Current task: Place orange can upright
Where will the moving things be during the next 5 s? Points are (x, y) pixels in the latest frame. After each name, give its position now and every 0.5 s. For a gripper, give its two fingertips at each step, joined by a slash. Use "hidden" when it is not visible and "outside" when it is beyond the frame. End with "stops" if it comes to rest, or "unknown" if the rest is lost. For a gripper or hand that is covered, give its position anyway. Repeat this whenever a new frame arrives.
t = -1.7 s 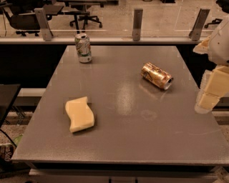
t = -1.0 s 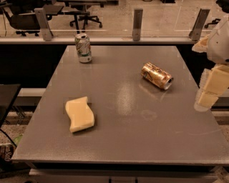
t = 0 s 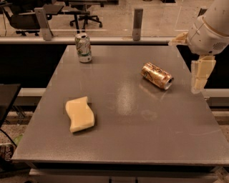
robot gripper: (169, 44)/(195, 91) (160, 45)/(194, 86) (150, 47)/(193, 80) (142, 49)/(192, 76) (139, 52)/(189, 73) (135, 55)/(187, 70) (134, 58)/(185, 68) (135, 61)/(184, 68) (137, 69)/(184, 71) (137, 75)/(182, 72) (137, 79)/(180, 73)

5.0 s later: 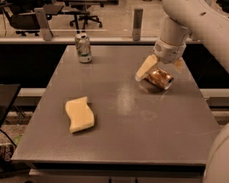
orange can: (157, 76) (156, 76) (156, 76) (154, 73) (149, 68) (148, 63) (147, 60) (146, 59) (146, 58) (149, 55) (152, 50)
robot gripper: (137, 79)/(180, 73) (143, 82)/(174, 74) (150, 84)/(169, 76) (148, 81)/(167, 74) (142, 73)/(163, 70) (139, 66)/(161, 70) (136, 61)/(157, 71) (134, 58)/(154, 70) (135, 56)/(153, 69) (139, 51)/(155, 67) (143, 43)/(156, 62)

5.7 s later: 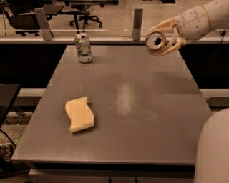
orange can: (156, 43) (157, 41) (156, 44) (154, 48) (155, 52) (156, 59) (156, 61) (155, 61) (155, 60) (156, 60) (157, 61)
robot gripper: (148, 32)/(155, 55) (151, 30)/(154, 53) (150, 32)/(152, 56) (149, 36)/(151, 59) (150, 39)/(151, 63) (152, 45)/(151, 67) (153, 47)/(150, 67) (154, 47)/(148, 65) (155, 48)/(146, 64) (157, 49)/(147, 62) (159, 50)/(147, 61)

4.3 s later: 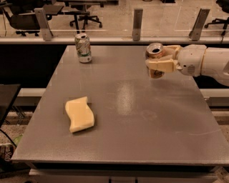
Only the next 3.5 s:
orange can: (155, 60) (156, 61) (157, 62) (159, 63) (160, 64) (159, 64) (159, 65) (159, 66)
robot gripper: (156, 49)/(146, 63) (158, 50)/(147, 62) (160, 51)/(148, 61) (161, 53)/(150, 62) (163, 54)/(151, 62) (162, 54)/(150, 62) (169, 52)/(147, 66) (175, 50)/(144, 71)

